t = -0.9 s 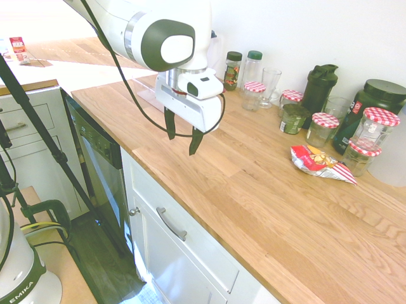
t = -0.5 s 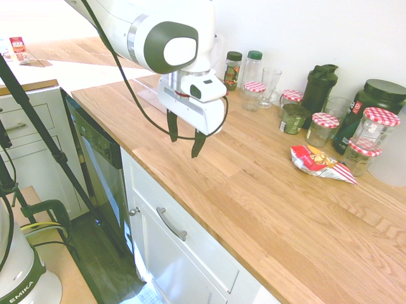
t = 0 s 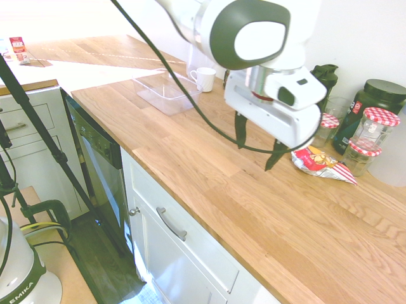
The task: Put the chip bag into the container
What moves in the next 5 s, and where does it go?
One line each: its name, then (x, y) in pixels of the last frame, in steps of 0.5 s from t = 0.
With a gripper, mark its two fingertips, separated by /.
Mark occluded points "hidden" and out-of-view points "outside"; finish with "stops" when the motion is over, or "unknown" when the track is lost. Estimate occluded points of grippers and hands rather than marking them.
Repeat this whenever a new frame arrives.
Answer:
red and white chip bag: (320, 164) (320, 164) (320, 164) (320, 164) (320, 164) (318, 160) (315, 153) (308, 138) (238, 90) (185, 68) (173, 84)
gripper: (265, 167)/(240, 147) (313, 172)/(286, 148) (325, 170)/(300, 147) (321, 175)/(297, 153) (315, 173)/(296, 155) (307, 169)/(297, 161) (302, 163)/(302, 163) (287, 124)/(287, 124) (213, 78)/(213, 78) (165, 60)/(165, 60) (156, 76)/(156, 76)

